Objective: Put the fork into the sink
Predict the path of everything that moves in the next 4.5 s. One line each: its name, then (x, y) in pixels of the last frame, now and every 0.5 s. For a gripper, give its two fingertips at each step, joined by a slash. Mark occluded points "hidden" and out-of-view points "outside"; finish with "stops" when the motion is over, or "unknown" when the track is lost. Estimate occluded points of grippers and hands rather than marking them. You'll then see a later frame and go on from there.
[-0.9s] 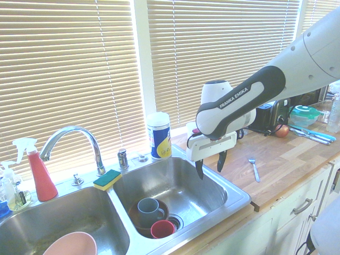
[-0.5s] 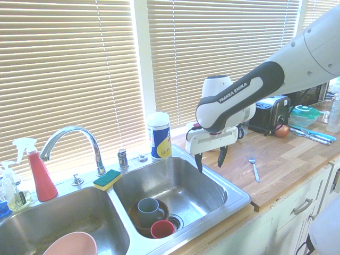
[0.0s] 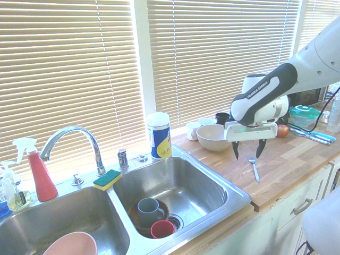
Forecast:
metal fork: (255, 169) (255, 169) (254, 169) (251, 168) (249, 164) (245, 157) (208, 171) (173, 186) (175, 202) (176, 214)
robot gripper: (237, 160)/(257, 158) (241, 166)/(261, 167) (242, 166)/(256, 168) (243, 166)/(252, 166) (246, 162)/(249, 162) (242, 155)/(244, 155) (205, 170)/(208, 170) (171, 186)/(173, 185) (172, 200)/(174, 199) (173, 211)/(175, 210)

